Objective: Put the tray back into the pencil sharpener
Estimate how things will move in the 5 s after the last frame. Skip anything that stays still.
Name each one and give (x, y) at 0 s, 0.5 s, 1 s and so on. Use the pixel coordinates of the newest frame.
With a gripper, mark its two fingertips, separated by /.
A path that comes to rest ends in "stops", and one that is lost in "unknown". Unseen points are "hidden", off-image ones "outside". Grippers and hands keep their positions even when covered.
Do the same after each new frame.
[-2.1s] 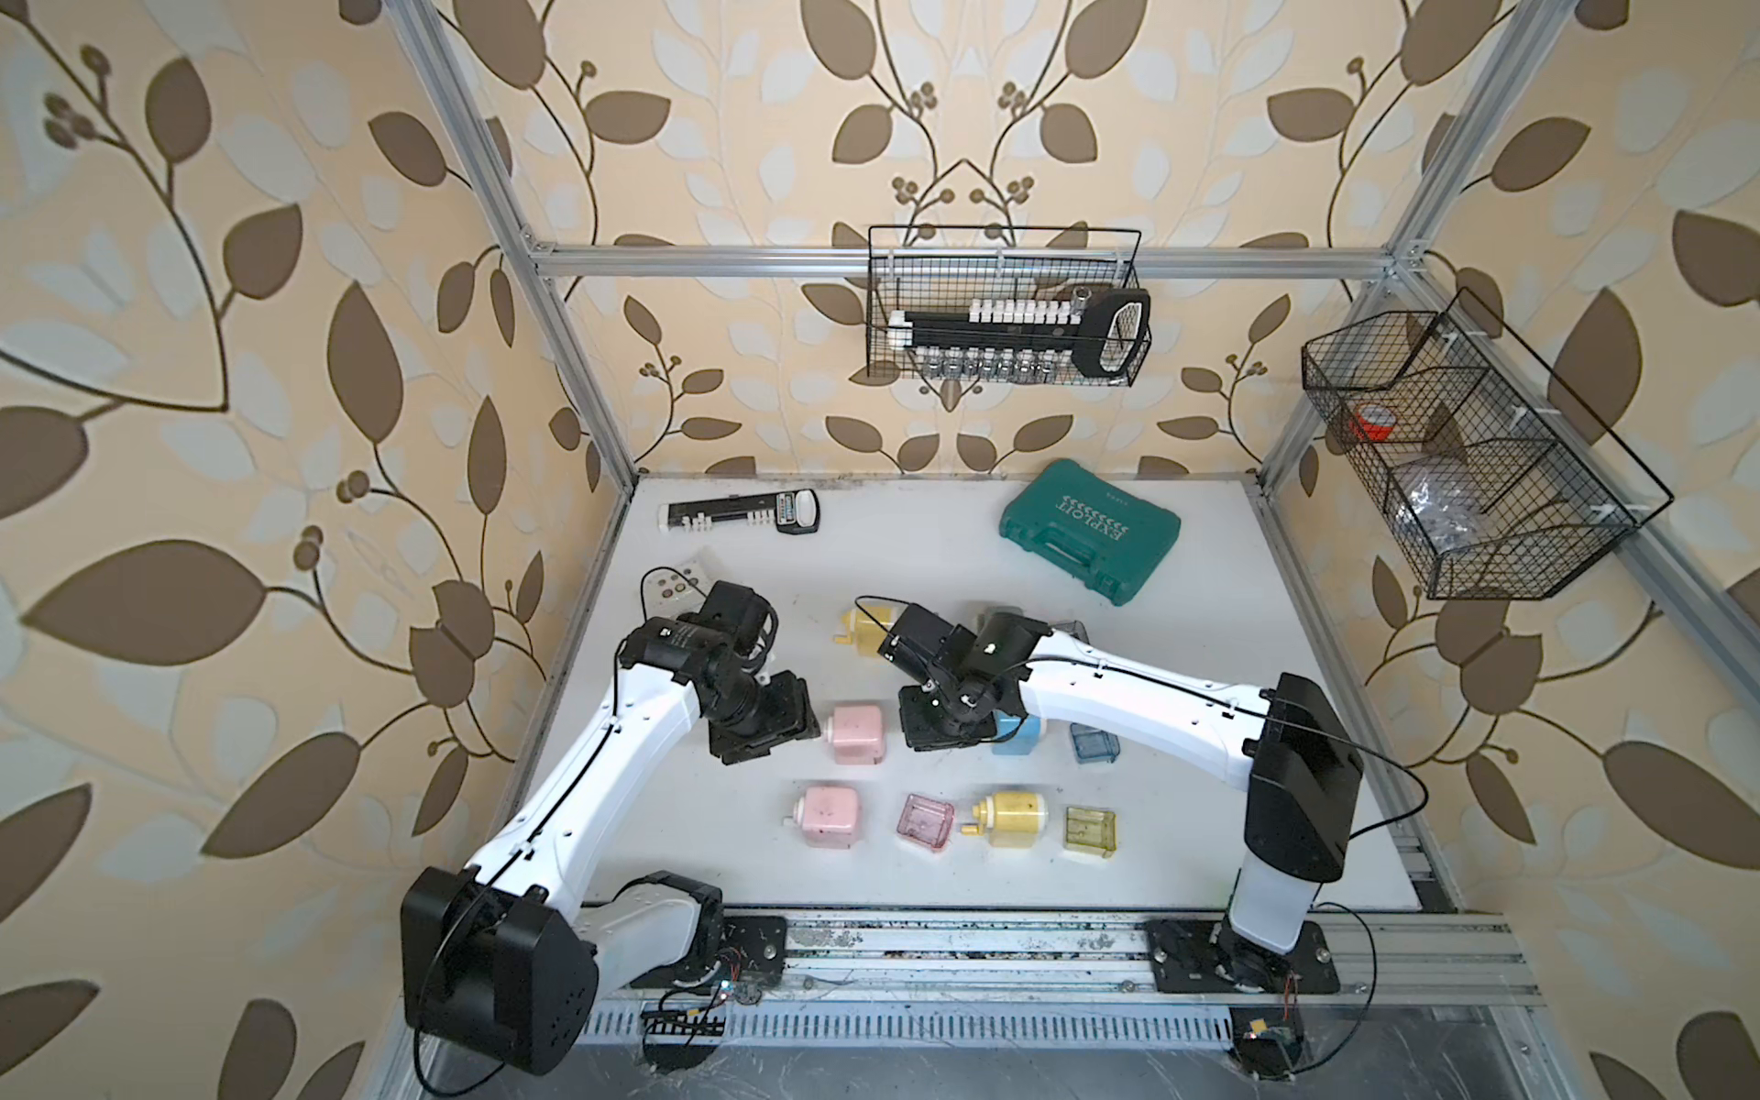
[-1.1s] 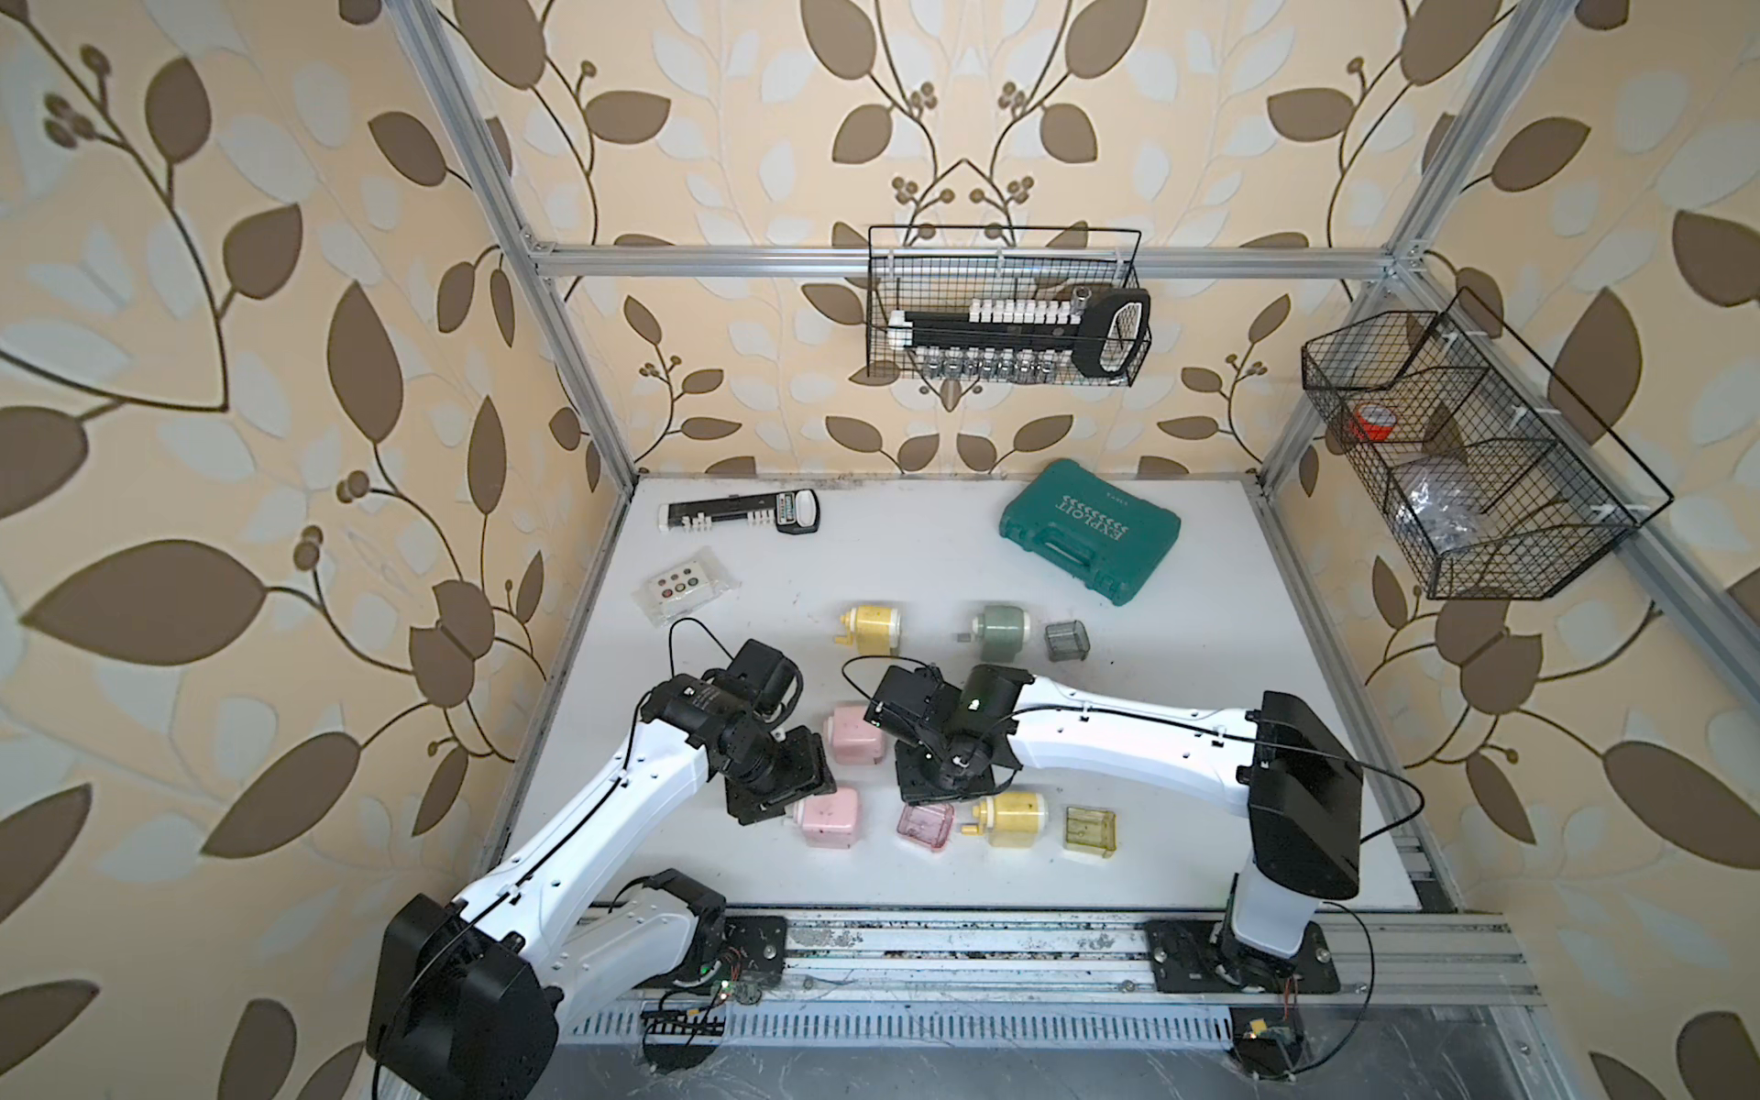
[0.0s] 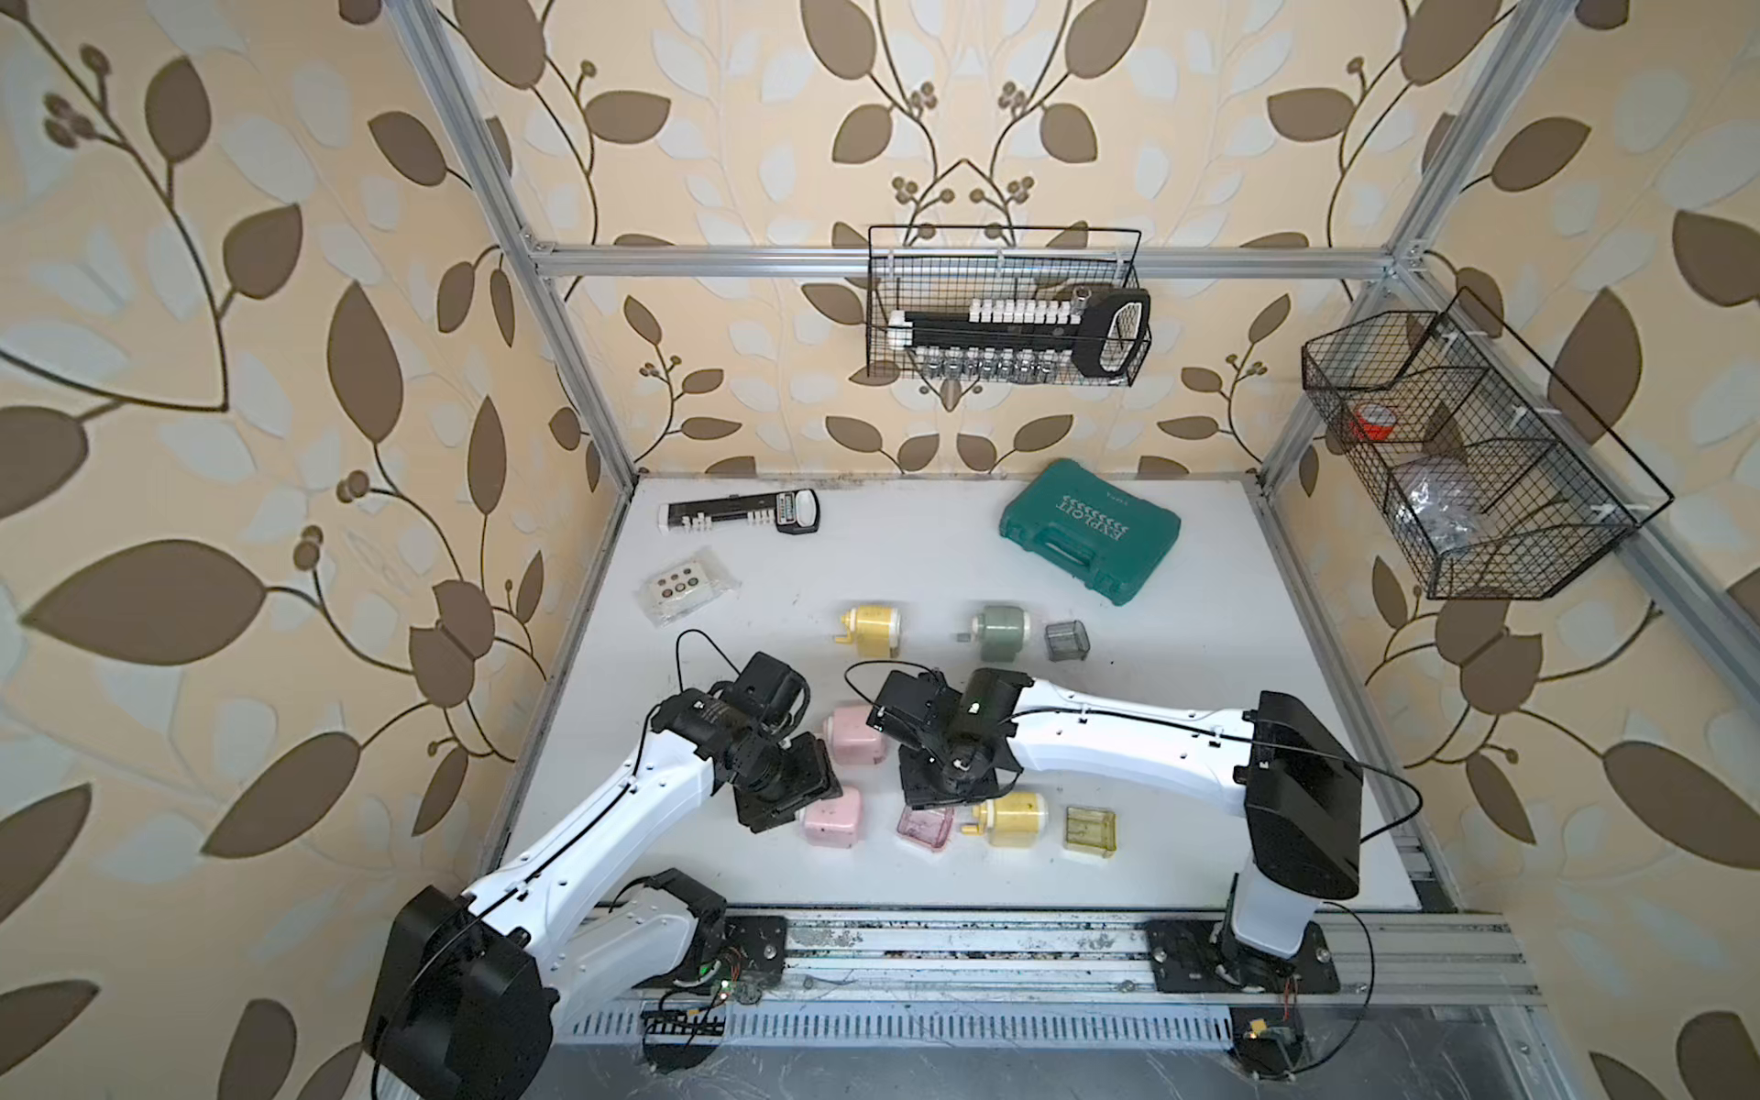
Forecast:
robot's left gripper: (796, 815)/(839, 793) (796, 814)/(840, 792) (796, 814)/(840, 791) (800, 763)/(857, 740) (809, 735)/(872, 724) (757, 707)/(816, 684) (713, 684)/(765, 648) stops
robot's right gripper: (917, 795)/(945, 792) (925, 803)/(954, 802) (930, 813)/(956, 814) (920, 783)/(948, 782) (950, 729)/(977, 731) (886, 715)/(913, 708) (842, 728)/(858, 693) (846, 743)/(853, 701) (856, 751)/(862, 705) (861, 740)/(865, 707) (866, 717)/(869, 685)

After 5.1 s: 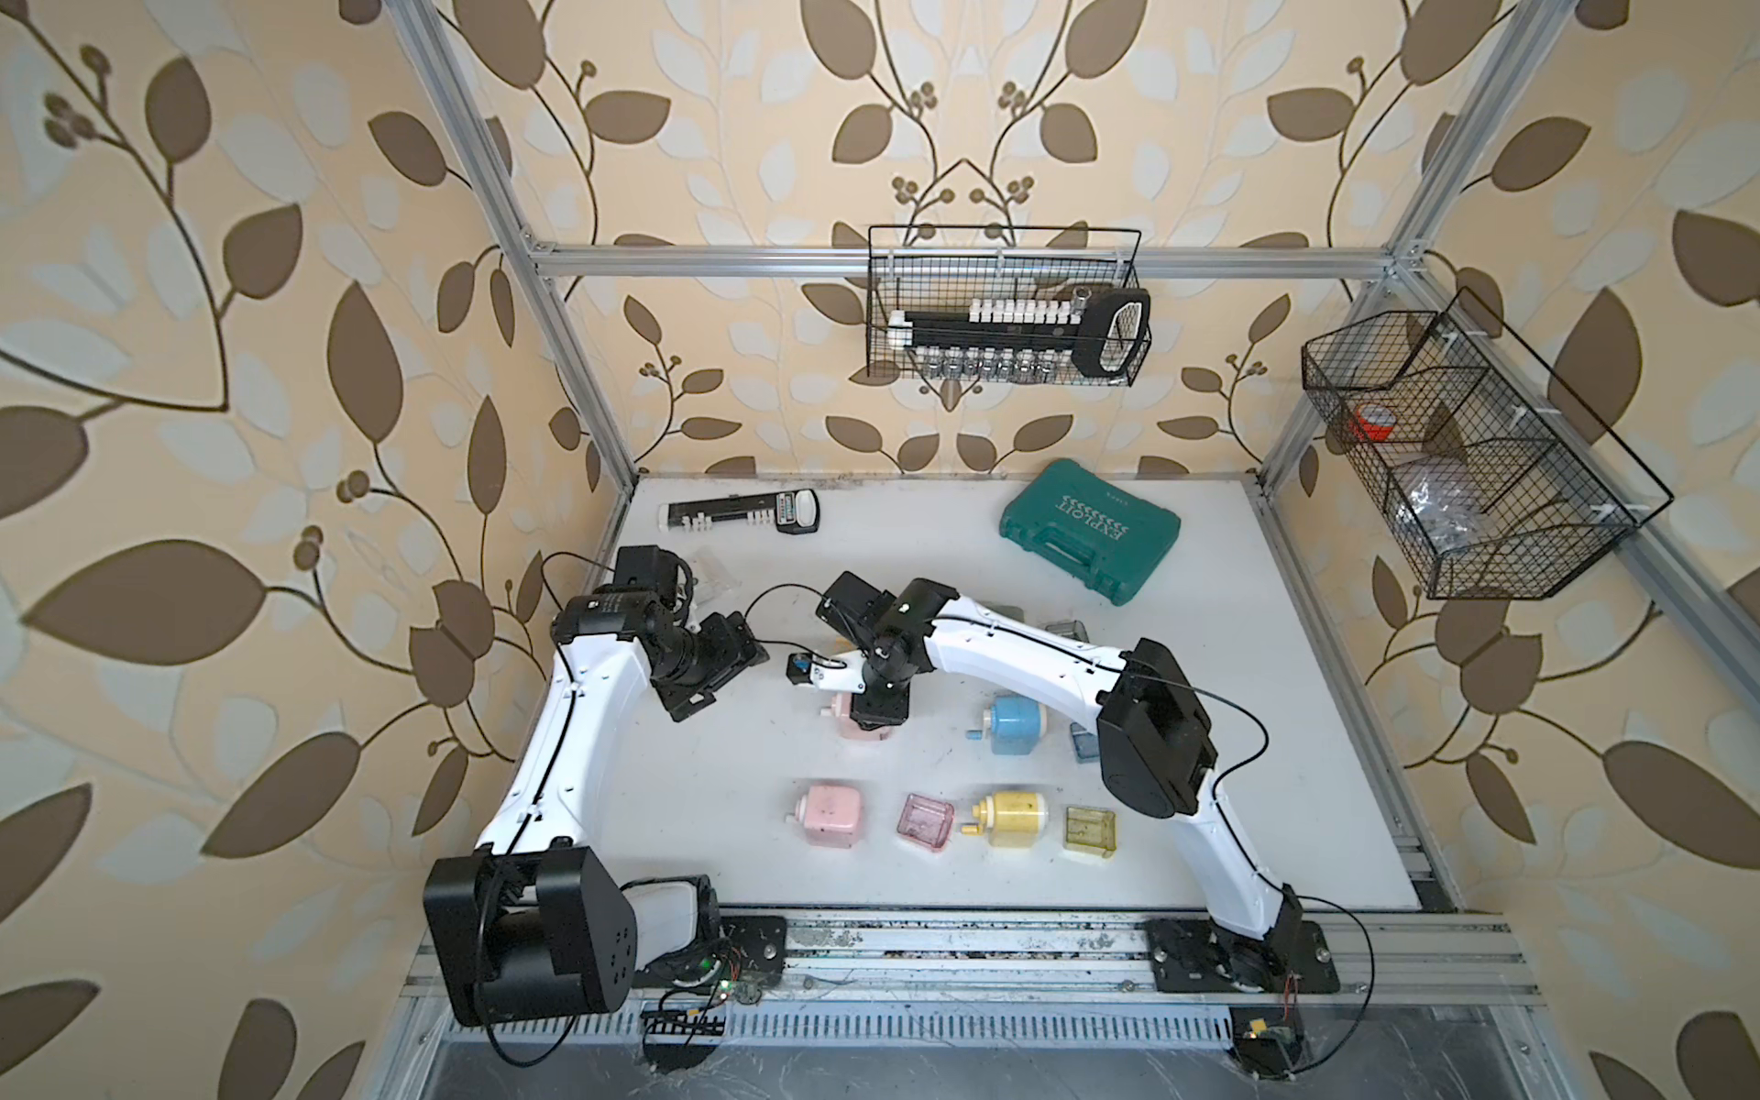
robot's left gripper: (715, 695)/(764, 656) (715, 695)/(764, 656) (728, 703)/(776, 671) (769, 757)/(822, 746) (771, 797)/(827, 783) (783, 820)/(827, 774) (792, 835)/(827, 778) (803, 760)/(846, 739) (787, 808)/(834, 800) stops
robot's right gripper: (866, 720)/(869, 688) (866, 725)/(869, 682) (879, 691)/(897, 622) (927, 658)/(986, 625) (928, 745)/(991, 714) (916, 762)/(983, 736) (911, 782)/(978, 757) (909, 789)/(976, 760) (914, 797)/(979, 768) (908, 825)/(972, 793) (919, 827)/(966, 812)

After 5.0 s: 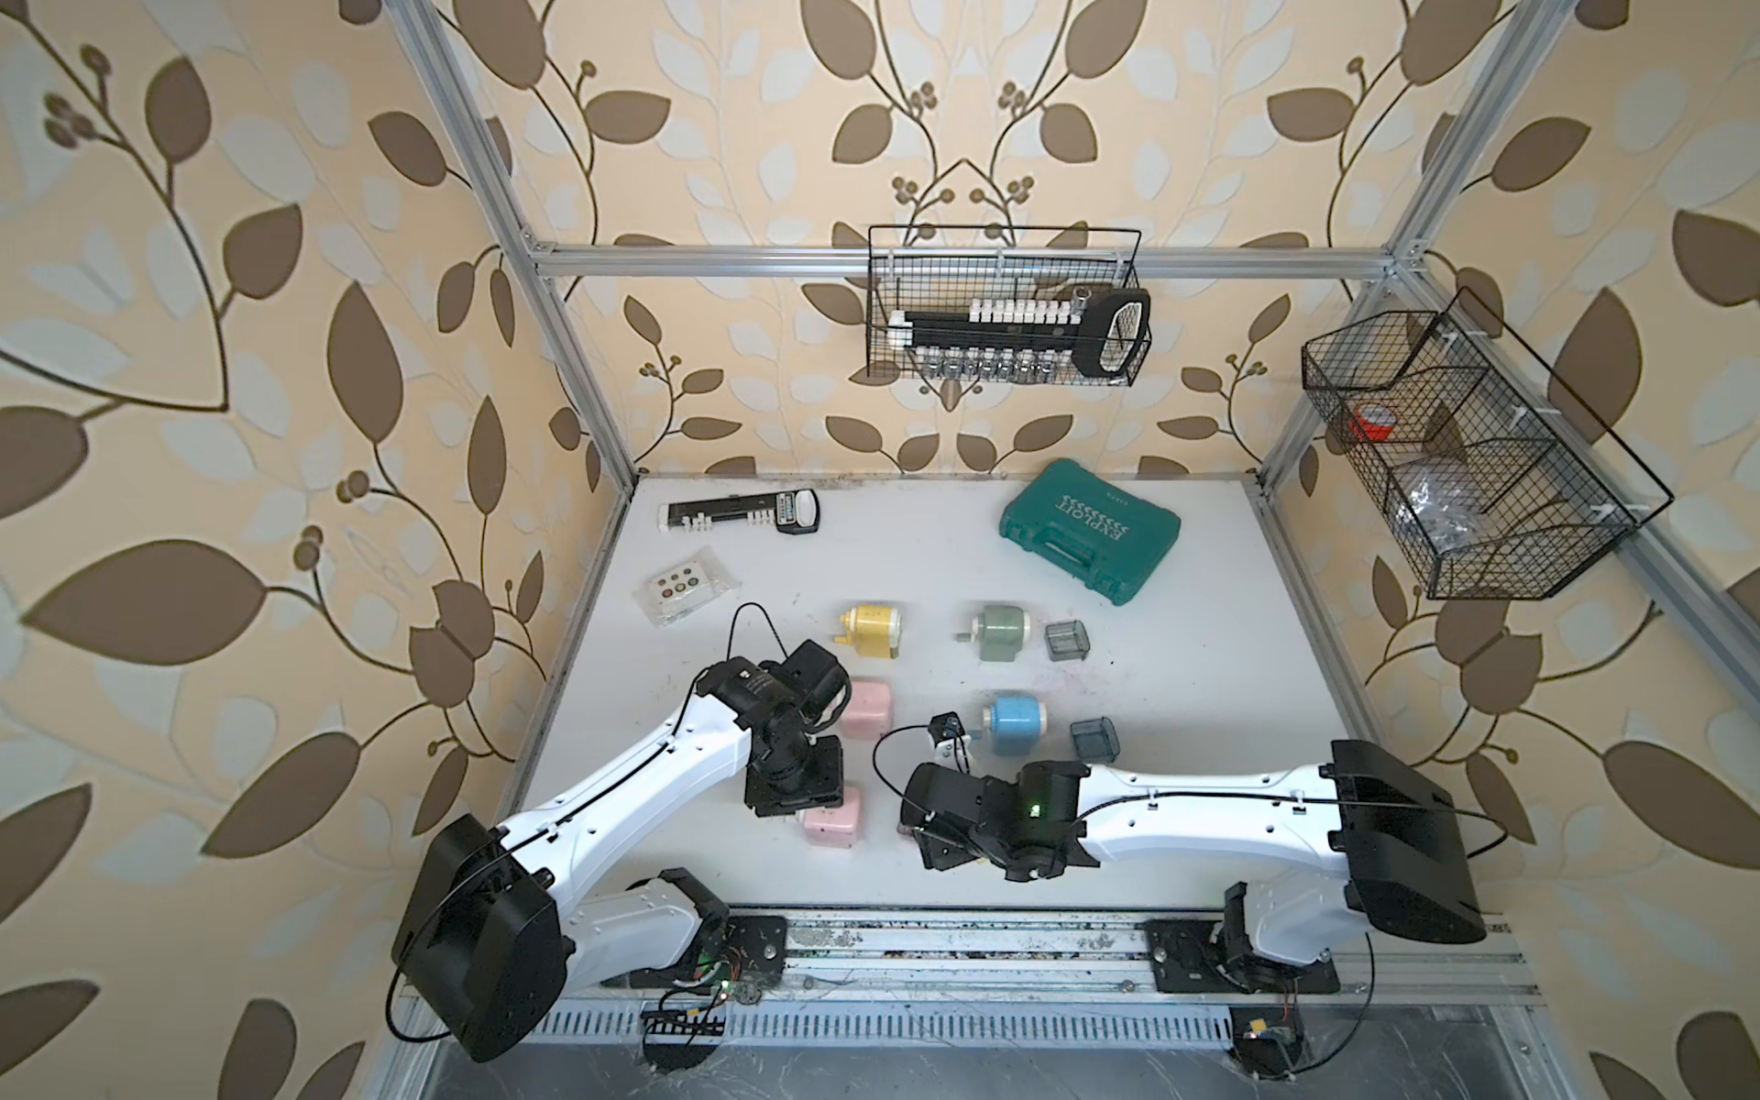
clear pink tray: (924, 822) hidden hidden (924, 822) hidden (924, 819) (921, 819) (913, 818) (897, 817) stops
robot's right gripper: (919, 827)/(966, 813) (894, 820)/(946, 805) (921, 831)/(959, 827) (923, 824)/(947, 824) (930, 830)/(951, 832) (933, 827)/(952, 829) (939, 826)/(954, 828) (947, 830)/(947, 830) (924, 823)/(924, 823) stops

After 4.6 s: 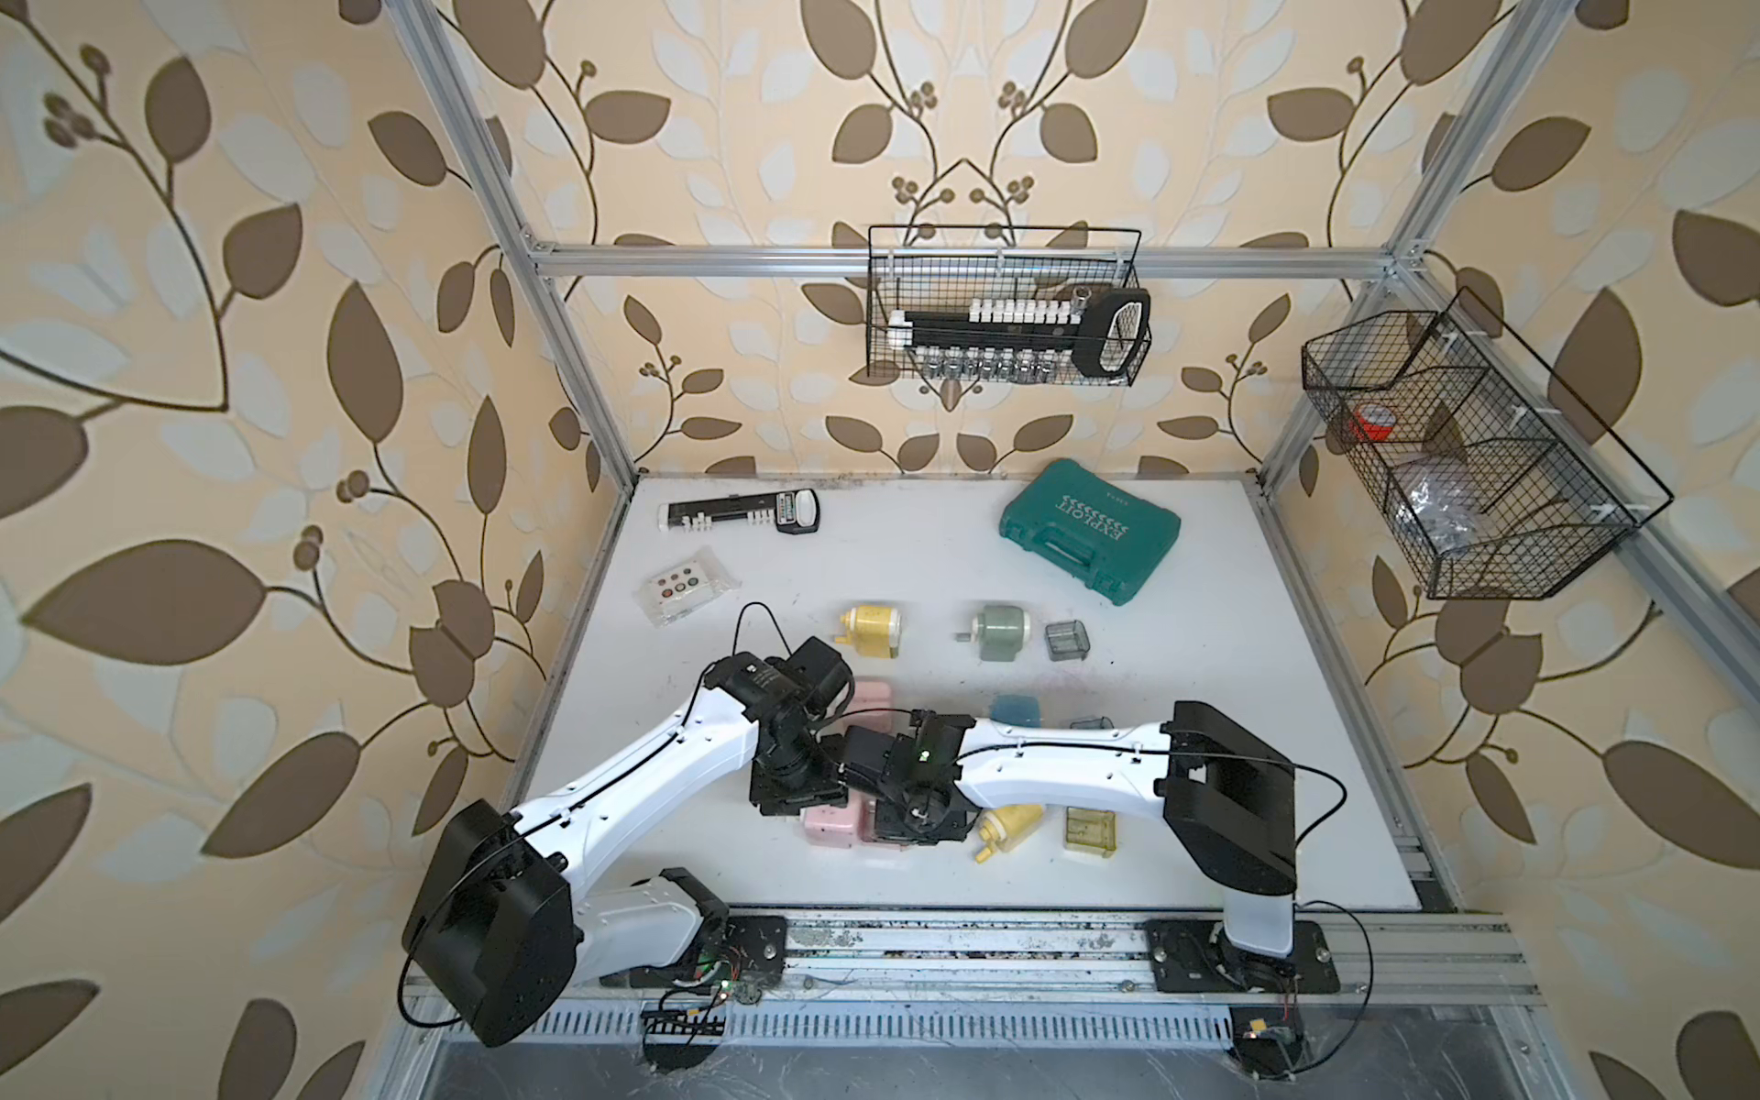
robot's right gripper: (913, 828)/(913, 828) (913, 828)/(913, 828) (919, 828)/(919, 828) (922, 829)/(922, 829) (911, 829)/(914, 830) (909, 829)/(911, 830) (902, 828)/(902, 828) (896, 826)/(896, 826) (889, 825)/(889, 825) (879, 824)/(879, 824) (872, 807)/(880, 808)

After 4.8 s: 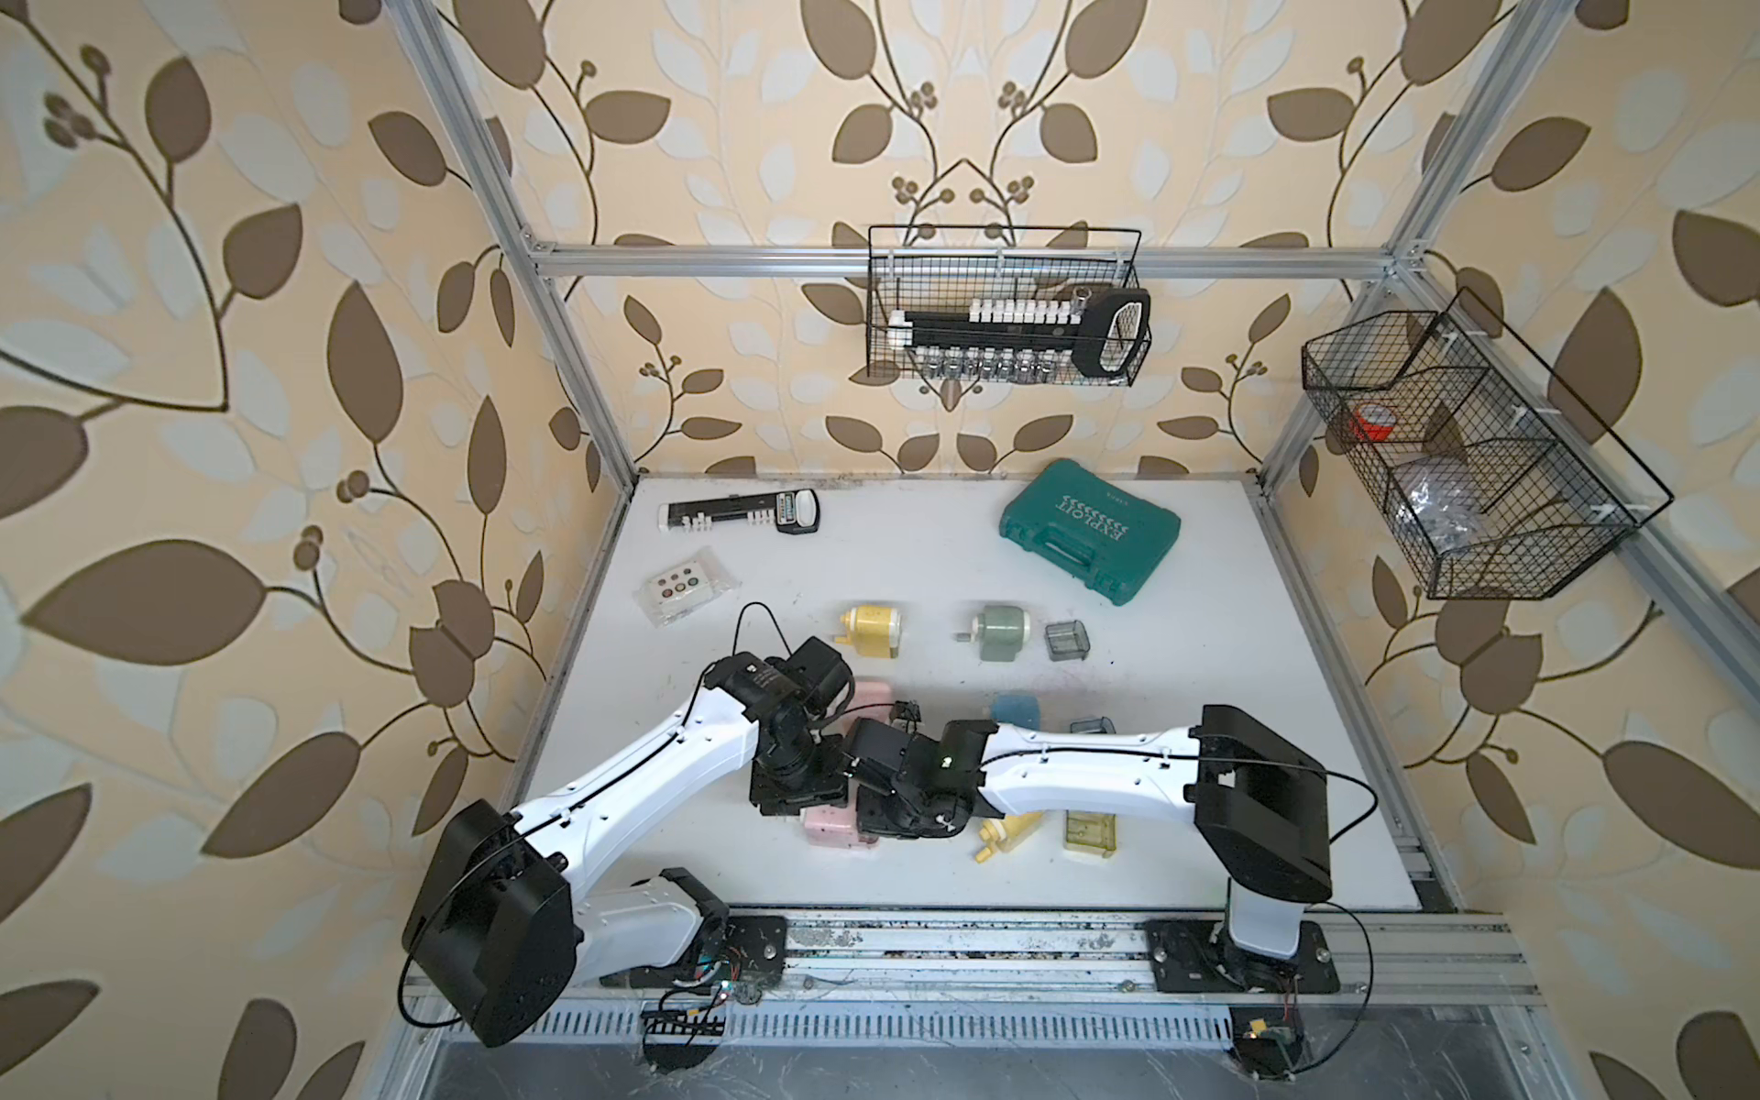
robot's left gripper: (802, 811)/(844, 804) (802, 811)/(844, 804) (802, 811)/(844, 804) (803, 811)/(844, 804) (803, 811)/(844, 804) (801, 811)/(848, 803) (807, 798)/(859, 790) (817, 746)/(869, 739) (926, 628)/(975, 624) (963, 626)/(1010, 623) (968, 616)/(1012, 611)
robot's right gripper: (875, 817)/(879, 817) (901, 819)/(901, 819) (889, 826)/(889, 826) (875, 826)/(875, 826) (870, 825)/(870, 825) (895, 807)/(895, 807) (912, 794)/(912, 794) (935, 747)/(939, 747) (1088, 625)/(1109, 629) (1107, 626)/(1128, 631) (1109, 624)/(1129, 630)

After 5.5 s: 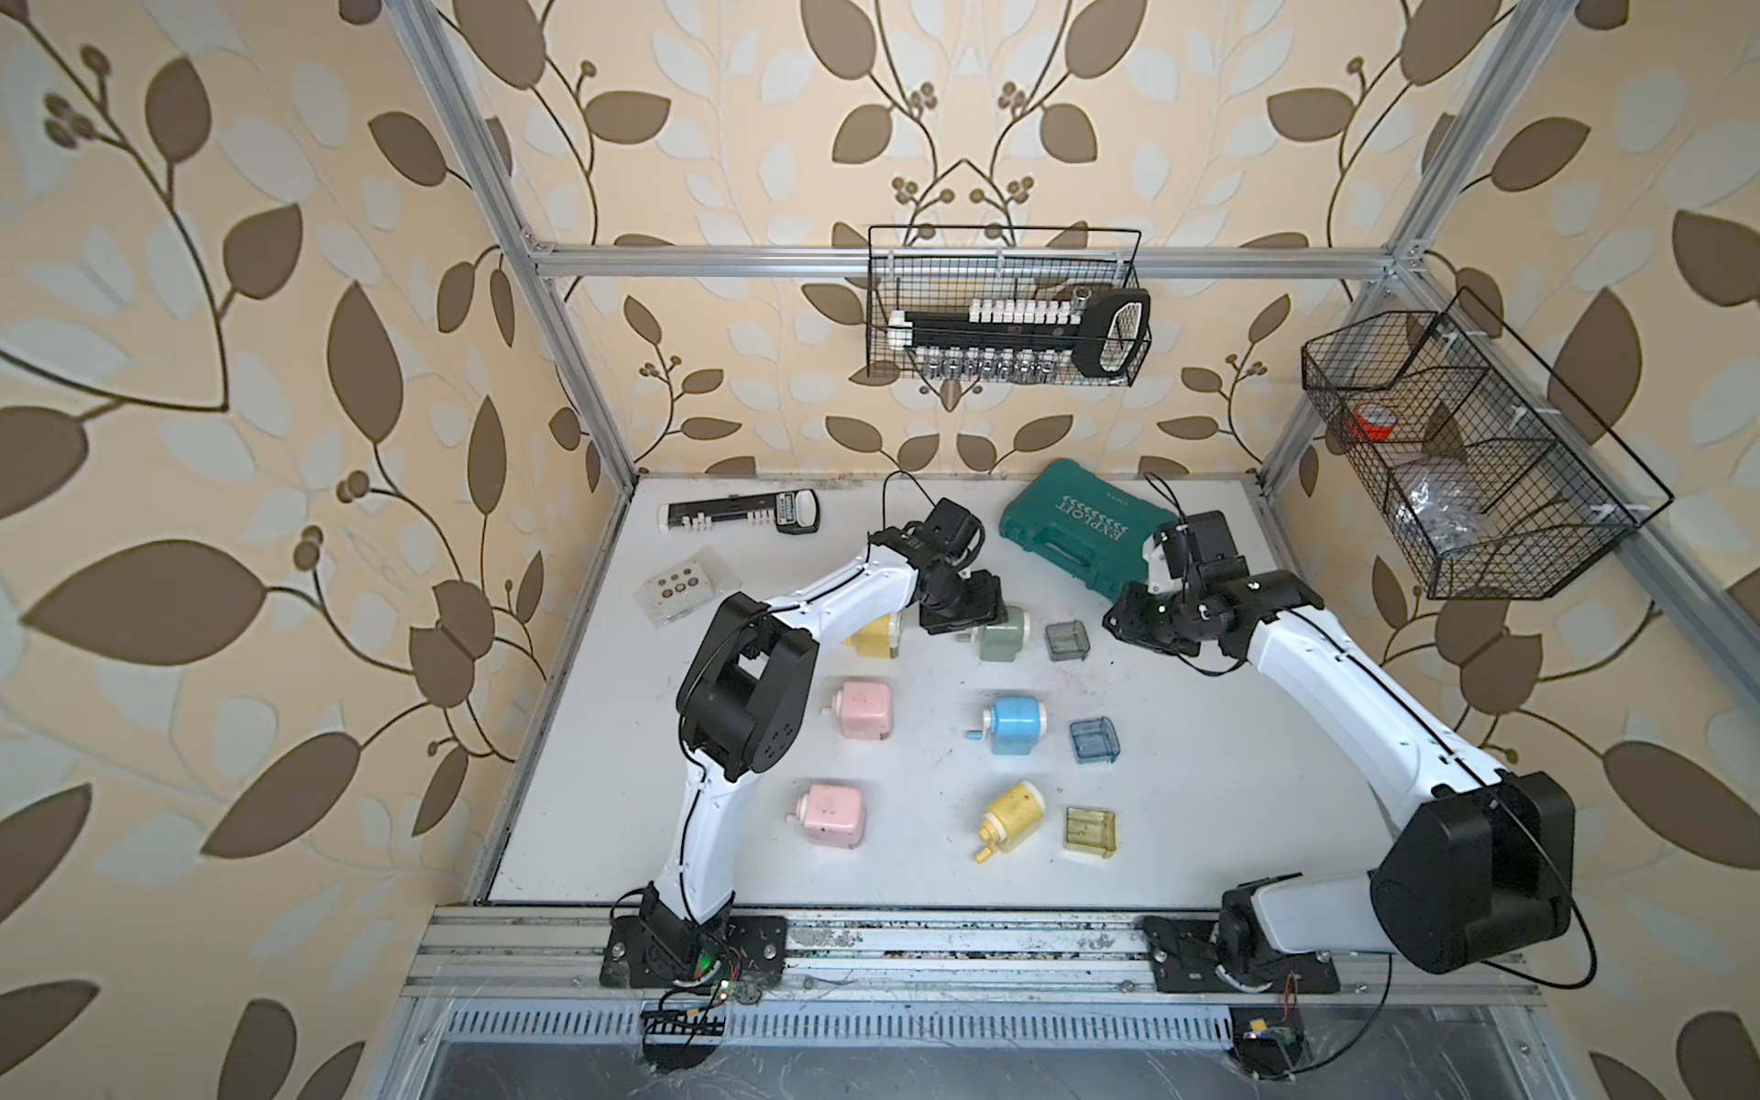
robot's right gripper: (1107, 622)/(1127, 628) (1100, 634)/(1119, 639) (1084, 630)/(1103, 634) (1075, 632)/(1093, 634) (1078, 636)/(1086, 637) (1077, 632)/(1077, 632) (1078, 626)/(1078, 626) (1075, 631)/(1076, 631) stops

